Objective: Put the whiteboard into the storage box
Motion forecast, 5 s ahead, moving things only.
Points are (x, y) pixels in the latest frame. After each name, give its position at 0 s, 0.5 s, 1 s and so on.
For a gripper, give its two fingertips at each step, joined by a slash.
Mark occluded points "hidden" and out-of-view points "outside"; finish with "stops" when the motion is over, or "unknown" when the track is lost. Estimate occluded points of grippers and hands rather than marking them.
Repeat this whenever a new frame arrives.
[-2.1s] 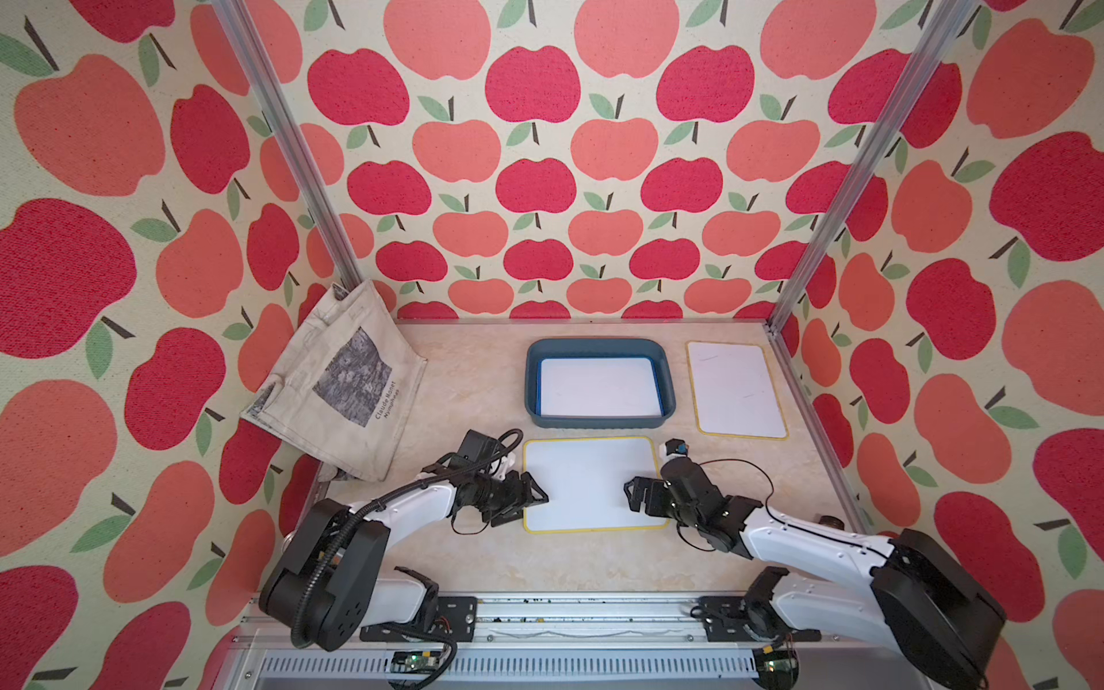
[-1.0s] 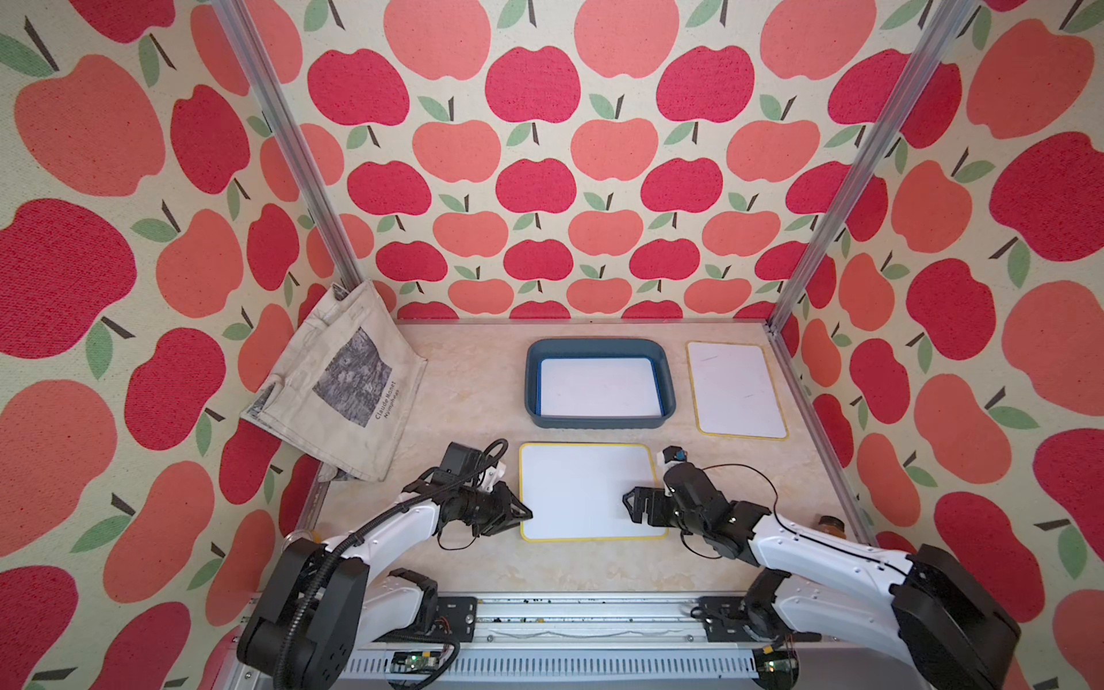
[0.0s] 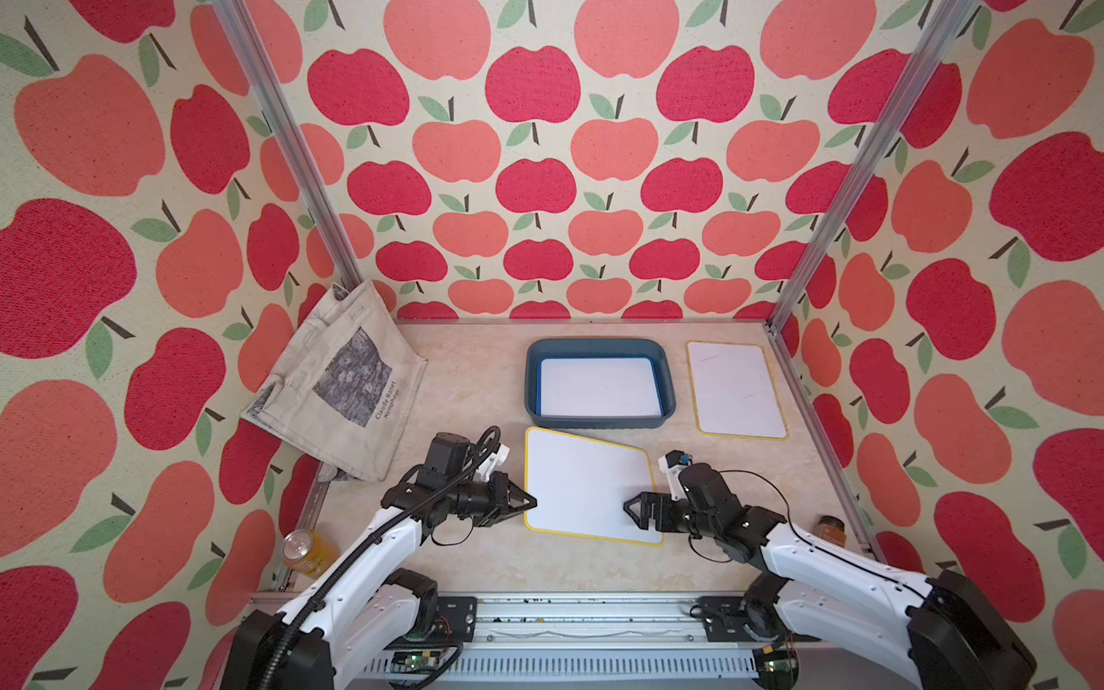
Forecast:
yellow-framed whiteboard: (592, 485) (586, 485) (583, 483) (577, 479) (570, 474) (565, 470) (559, 463) (559, 446) (571, 396) (588, 353) (597, 358)
robot's left gripper: (533, 505)/(535, 503) (537, 505)/(541, 502) (538, 501)/(543, 496) (535, 496)/(541, 490) (533, 489)/(537, 486) (527, 481)/(530, 478) (525, 467)/(526, 466) (523, 454)/(524, 453) (536, 398)/(537, 398) (556, 348)/(557, 348) (565, 354)/(565, 354)
robot's right gripper: (624, 506)/(658, 510) (616, 510)/(646, 512) (615, 509)/(645, 511) (610, 506)/(639, 508) (606, 502)/(633, 504) (602, 496)/(627, 500) (608, 498)/(634, 504) (643, 471)/(677, 475) (667, 451)/(709, 454) (690, 436)/(733, 445) (705, 429)/(748, 443)

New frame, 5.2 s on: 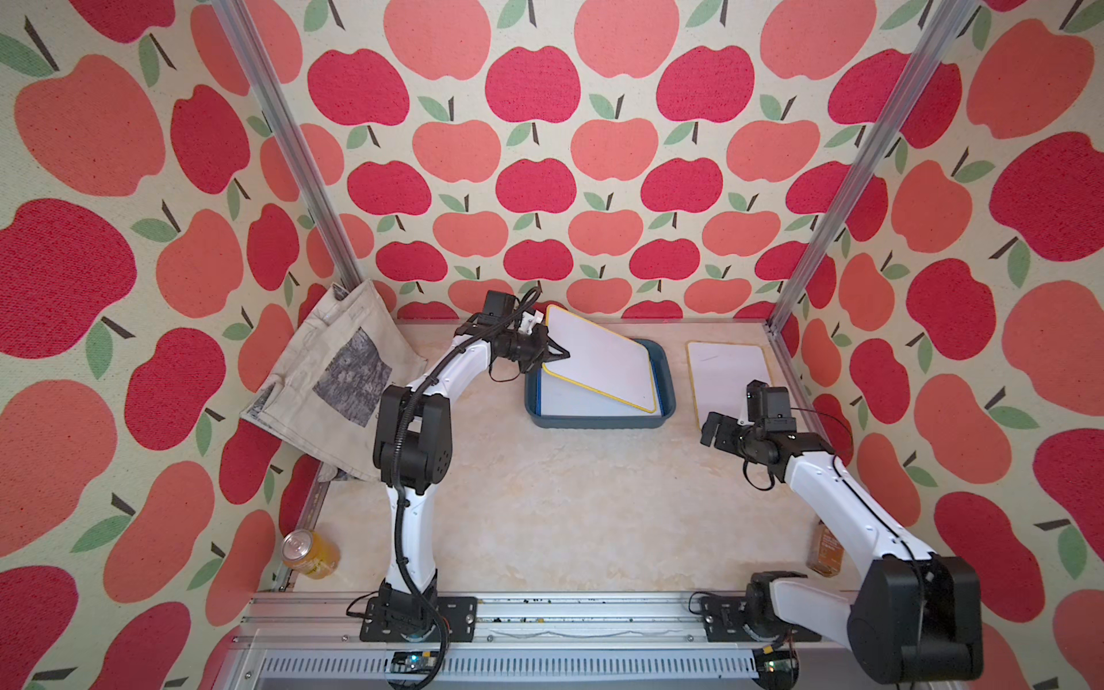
yellow-framed whiteboard: (600, 361) (603, 365) (604, 371) (603, 376) (602, 380) (602, 382) (600, 385) (593, 384) (574, 382) (564, 382) (562, 383)
blue storage box: (599, 383) (599, 383) (599, 383) (599, 383) (599, 383) (599, 383) (598, 383) (592, 382) (573, 379) (564, 379) (562, 379)
robot's left gripper: (567, 354)/(568, 354) (572, 363)/(573, 362) (568, 368)/(572, 364) (560, 383)/(568, 375) (551, 393)/(562, 385) (548, 394)/(559, 386) (542, 397)/(554, 391) (532, 395)/(544, 389) (514, 393)/(527, 387) (502, 400)/(516, 396) (498, 398)/(513, 395)
robot's right gripper: (704, 427)/(747, 442) (702, 426)/(744, 440) (701, 426)/(742, 440) (700, 425)/(741, 440) (698, 425)/(738, 440) (697, 427)/(738, 442) (697, 432)/(737, 447) (692, 433)/(731, 449) (689, 435)/(726, 452) (686, 441)/(723, 459) (687, 426)/(724, 443)

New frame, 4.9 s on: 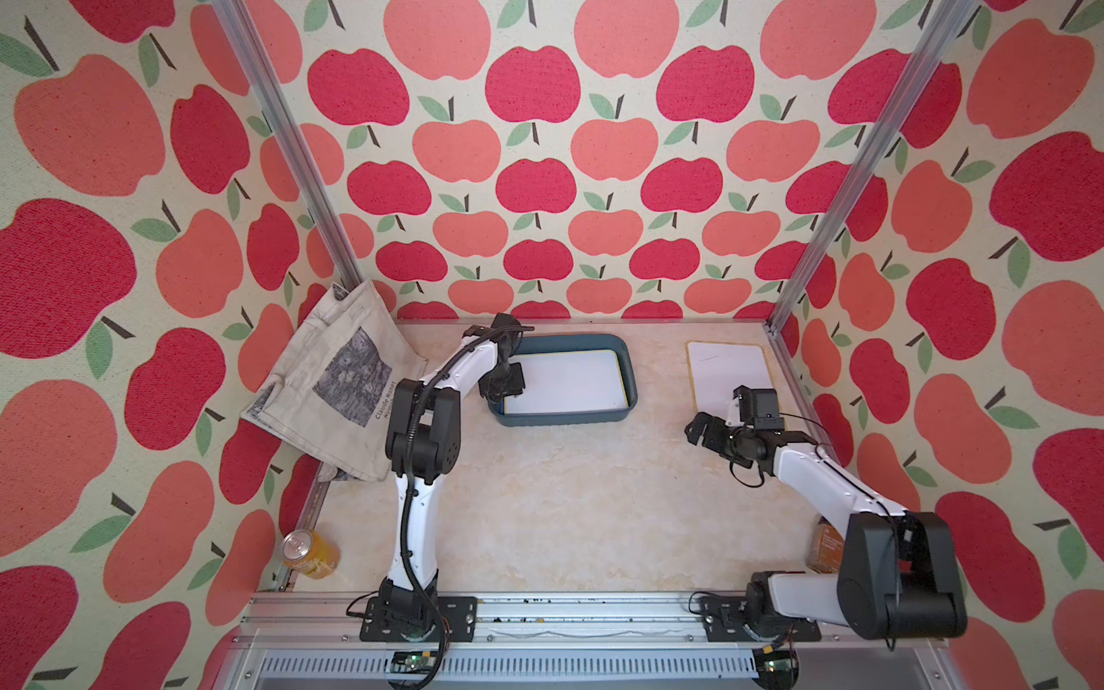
yellow-framed whiteboard: (735, 388) (735, 388) (735, 388) (735, 388) (735, 388) (732, 390) (717, 399) (690, 419) (670, 445) (643, 467) (631, 474)
robot's left gripper: (499, 398)/(514, 395) (495, 391)/(511, 388) (490, 401)/(507, 398) (479, 423)/(495, 417) (481, 422)/(497, 416) (479, 426)/(495, 420) (470, 434)/(485, 427) (467, 437)/(483, 429) (464, 451)/(480, 442) (461, 464)/(476, 456) (465, 479)/(480, 470)
robot's right gripper: (687, 429)/(723, 446) (687, 429)/(724, 445) (682, 421)/(717, 435) (673, 415)/(710, 427) (671, 408)/(707, 418) (665, 414)/(701, 424) (652, 422)/(687, 432) (607, 449)/(641, 456) (575, 474)/(610, 478) (536, 477)/(572, 477) (519, 469)/(554, 463)

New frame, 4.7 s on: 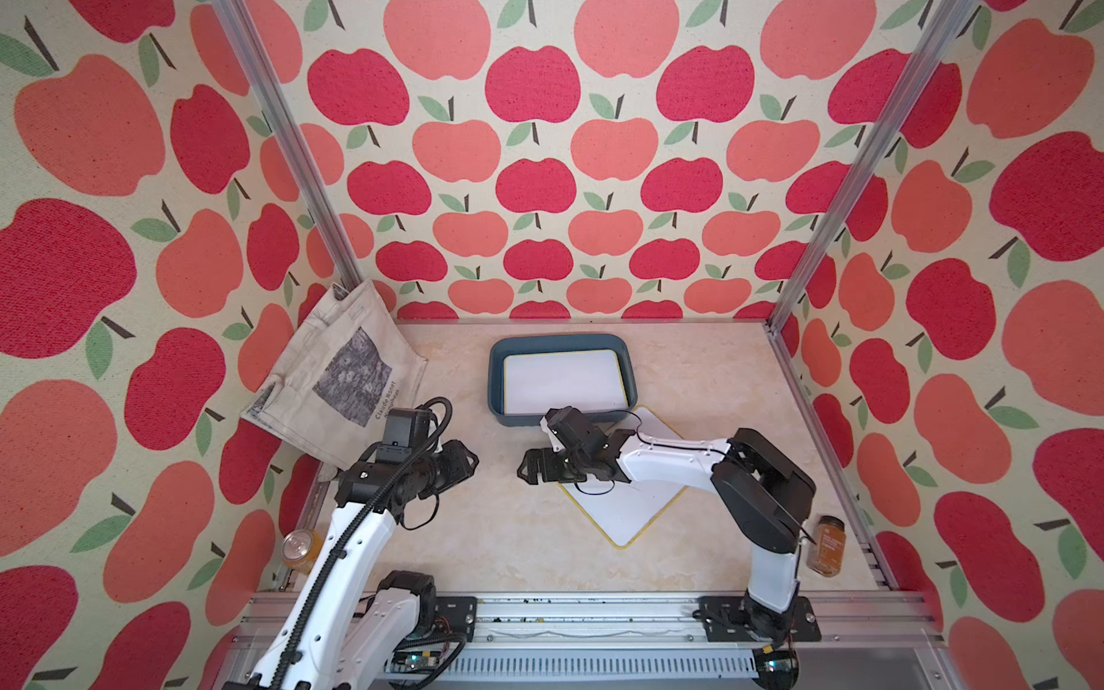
yellow-framed whiteboard: (631, 474) (631, 474) (631, 474) (631, 475) (623, 481) (604, 493) (576, 500) stops
robot's left gripper: (460, 468)/(476, 459) (479, 493)/(495, 485) (507, 502)/(524, 494) (523, 507)/(539, 500) (533, 507)/(548, 499) (535, 502)/(550, 493) (500, 491)/(516, 483) (480, 502)/(500, 495) (491, 537)/(512, 528) stops
robot's right gripper: (519, 472)/(553, 472) (557, 452)/(596, 443) (658, 430)/(698, 433) (659, 431)/(695, 438) (650, 442)/(684, 450) (638, 467)/(673, 473) (609, 494)/(645, 498) (612, 503)/(650, 506) (611, 501)/(648, 502) (602, 498)/(637, 500) (600, 495)/(635, 497)

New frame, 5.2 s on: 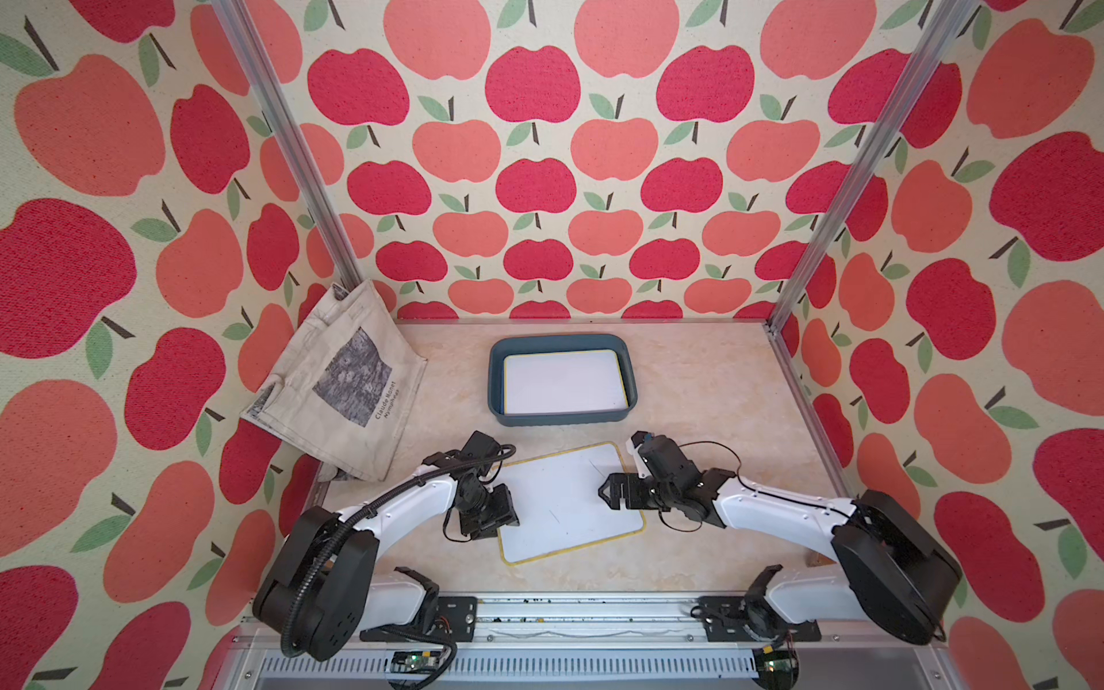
yellow-framed whiteboard: (568, 500) (576, 497) (577, 495) (577, 494) (579, 489) (580, 483) (578, 486) (586, 477) (584, 470) (577, 474) (570, 472)
robot's left gripper: (499, 533)/(519, 524) (506, 512)/(525, 505) (495, 500)/(516, 495) (508, 503)/(529, 499) (510, 492)/(528, 485) (513, 481)/(528, 474) (510, 494)/(522, 488) (532, 499)/(539, 494) (543, 490)/(548, 486) (533, 492)/(539, 487) (529, 489)/(534, 484)
robot's right gripper: (599, 496)/(635, 497) (610, 507)/(648, 508) (624, 513)/(663, 517) (614, 512)/(650, 517) (613, 508)/(649, 516) (613, 505)/(648, 514) (613, 505)/(648, 514) (622, 490)/(658, 496) (620, 498)/(653, 503) (613, 504)/(644, 509) (607, 503)/(636, 508)

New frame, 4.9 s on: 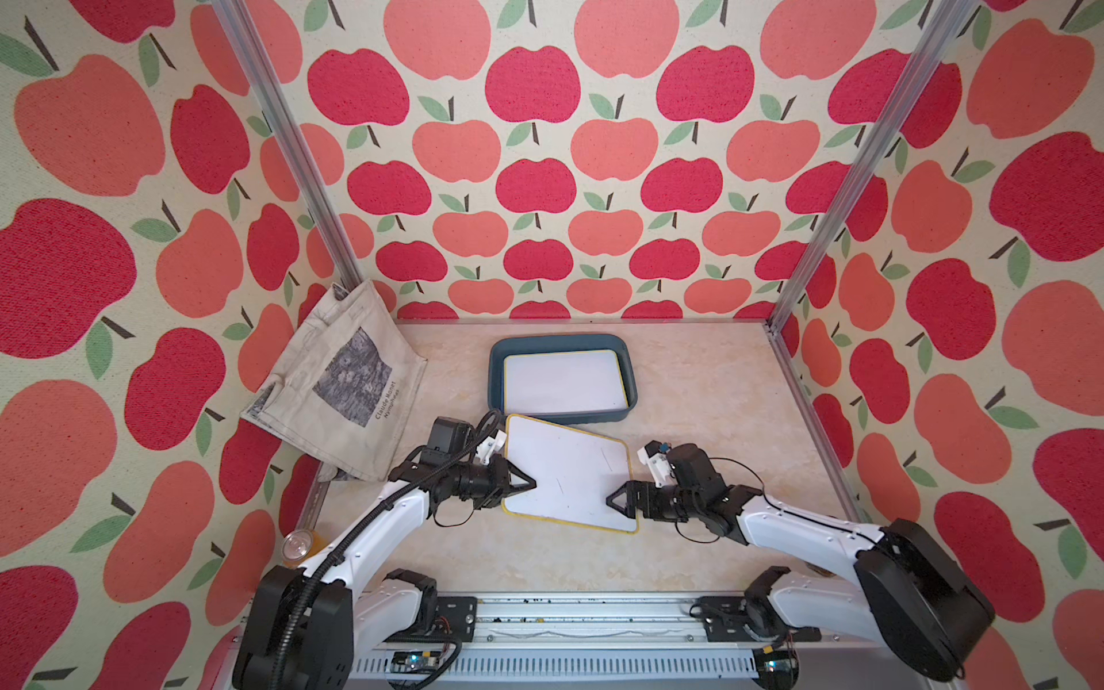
yellow-framed whiteboard: (571, 473) (567, 471) (566, 471) (564, 468) (556, 463) (549, 450) (549, 424) (552, 390) (554, 359) stops
robot's left gripper: (530, 489)/(535, 484) (521, 485)/(525, 481) (521, 484)/(524, 481) (520, 481)/(523, 479) (516, 471)/(517, 471) (509, 459)/(510, 458) (508, 435)/(509, 434) (513, 400)/(514, 399) (518, 363)/(519, 363) (520, 356)/(521, 355) (526, 355)/(527, 354)
robot's right gripper: (608, 504)/(638, 508) (605, 501)/(634, 506) (604, 502)/(633, 506) (629, 506)/(663, 512) (635, 492)/(671, 497) (645, 481)/(685, 485) (656, 479)/(699, 482) (657, 475)/(699, 478) (660, 477)/(703, 480) stops

